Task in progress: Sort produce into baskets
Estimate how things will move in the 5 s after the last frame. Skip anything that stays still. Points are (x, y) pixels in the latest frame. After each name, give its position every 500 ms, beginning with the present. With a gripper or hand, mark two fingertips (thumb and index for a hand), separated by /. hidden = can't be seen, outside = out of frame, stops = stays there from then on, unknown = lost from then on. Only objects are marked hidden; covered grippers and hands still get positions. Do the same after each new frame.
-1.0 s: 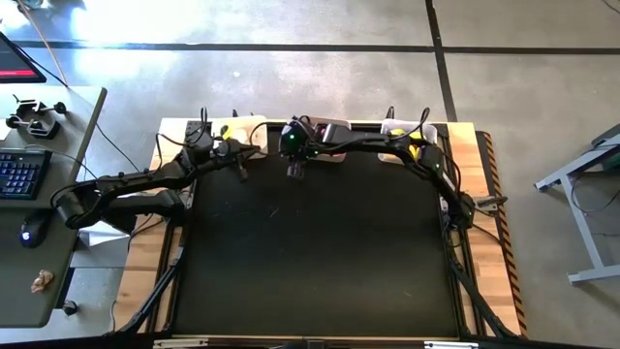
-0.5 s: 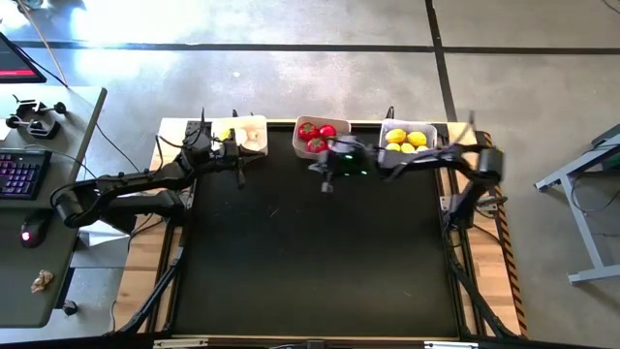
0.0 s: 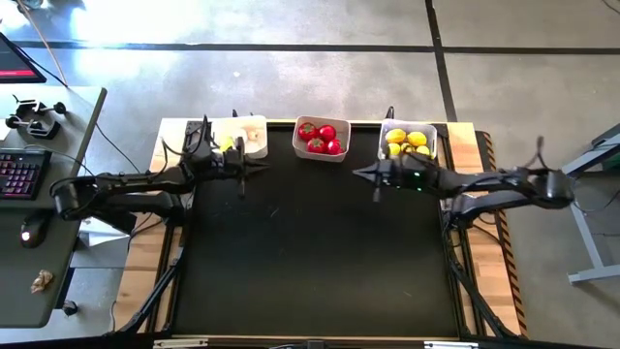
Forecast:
left gripper: (271, 165)/(271, 167) (264, 168)/(264, 170) (256, 170)/(256, 172) (246, 171)/(246, 173) (244, 175)/(244, 177) (247, 180)/(247, 182) stops
right gripper: (353, 171)/(353, 173) (373, 173)/(373, 175) (387, 173)/(387, 175) (392, 171)/(392, 173) (395, 167)/(395, 169) (399, 163)/(398, 165) stops
human hand: outside outside outside outside outside outside outside (32, 290)/(21, 262) (42, 260)/(27, 235) (53, 241)/(40, 215) (54, 239)/(44, 215)

